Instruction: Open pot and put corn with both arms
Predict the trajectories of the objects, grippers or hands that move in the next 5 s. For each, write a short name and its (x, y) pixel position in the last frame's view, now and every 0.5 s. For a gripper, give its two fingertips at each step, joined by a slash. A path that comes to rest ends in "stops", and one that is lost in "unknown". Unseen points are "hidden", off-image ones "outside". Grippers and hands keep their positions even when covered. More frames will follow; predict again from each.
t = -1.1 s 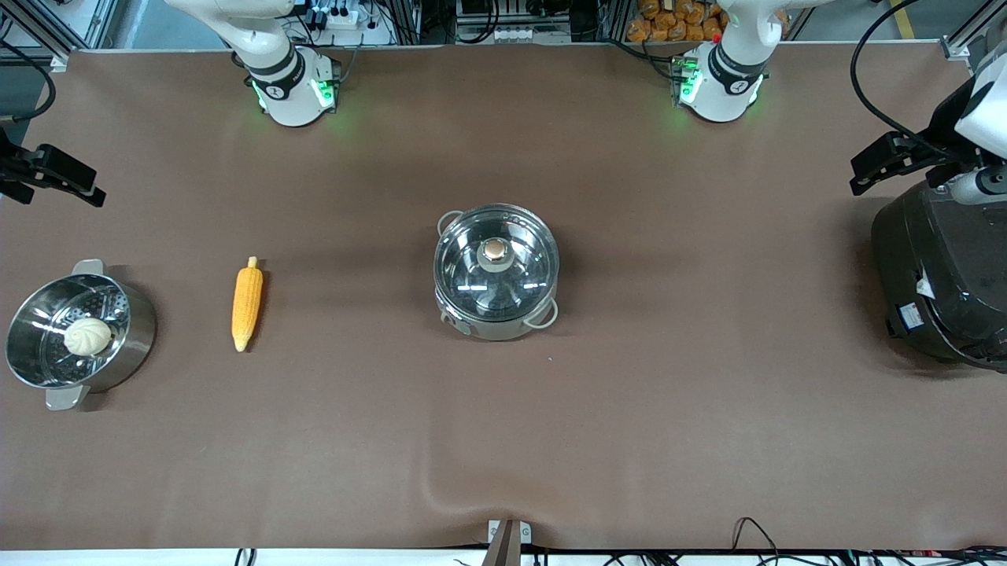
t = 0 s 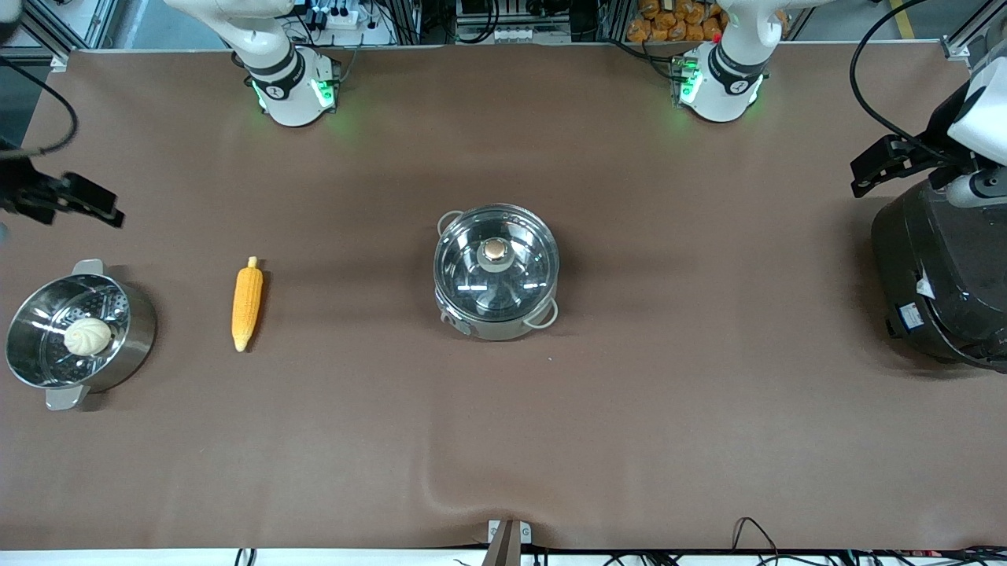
yellow corn cob: (247, 303) (247, 303) (247, 303) (247, 303) (247, 303) (250, 303) (262, 302) (278, 302) (307, 300) (311, 298) (314, 295)
robot's left gripper: (858, 192)/(929, 183) (823, 192)/(894, 188) (637, 219)/(696, 208) (497, 240)/(544, 221) (483, 254)/(529, 235) (478, 262)/(520, 244) (479, 265)/(517, 249) (482, 267)/(513, 254) stops
robot's right gripper: (59, 222)/(123, 224) (124, 274)/(179, 276) (193, 286)/(239, 288) (221, 299)/(264, 297) (220, 306)/(260, 304) (233, 306)/(253, 305) (223, 309)/(239, 308) (275, 302)/(293, 301) (297, 301)/(315, 300) stops

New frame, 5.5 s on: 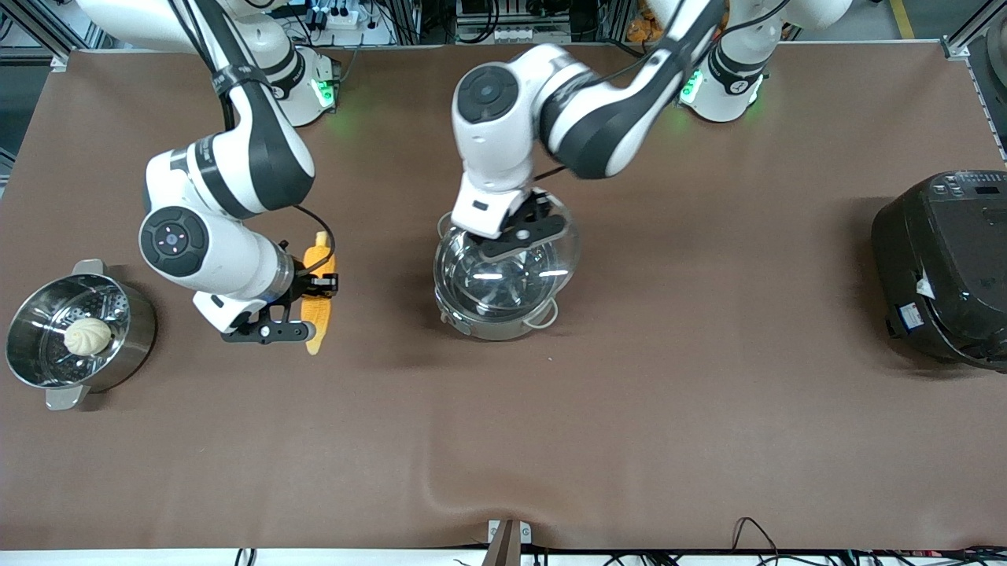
yellow corn cob: (318, 292) (404, 269) (475, 254) (499, 265) stops
glass pot lid with knob: (511, 248) (627, 276) (713, 297) (714, 302) (719, 290) stops
robot's left gripper: (496, 247)/(520, 238) (640, 279)/(670, 275) (714, 305)/(741, 304) (705, 301)/(728, 301) (717, 289)/(739, 289) (713, 290)/(742, 291) (772, 278)/(829, 277) (825, 230)/(892, 226) (859, 210)/(929, 208) (859, 202)/(926, 200) (844, 190)/(910, 191)
robot's right gripper: (309, 294)/(327, 293) (380, 265)/(398, 265) (476, 232)/(493, 232) (488, 260)/(505, 260) (464, 260)/(508, 262) (354, 277)/(405, 284) (179, 263)/(232, 271) (65, 198)/(121, 205) (27, 162)/(87, 168) (7, 172)/(74, 174) (9, 175)/(79, 171)

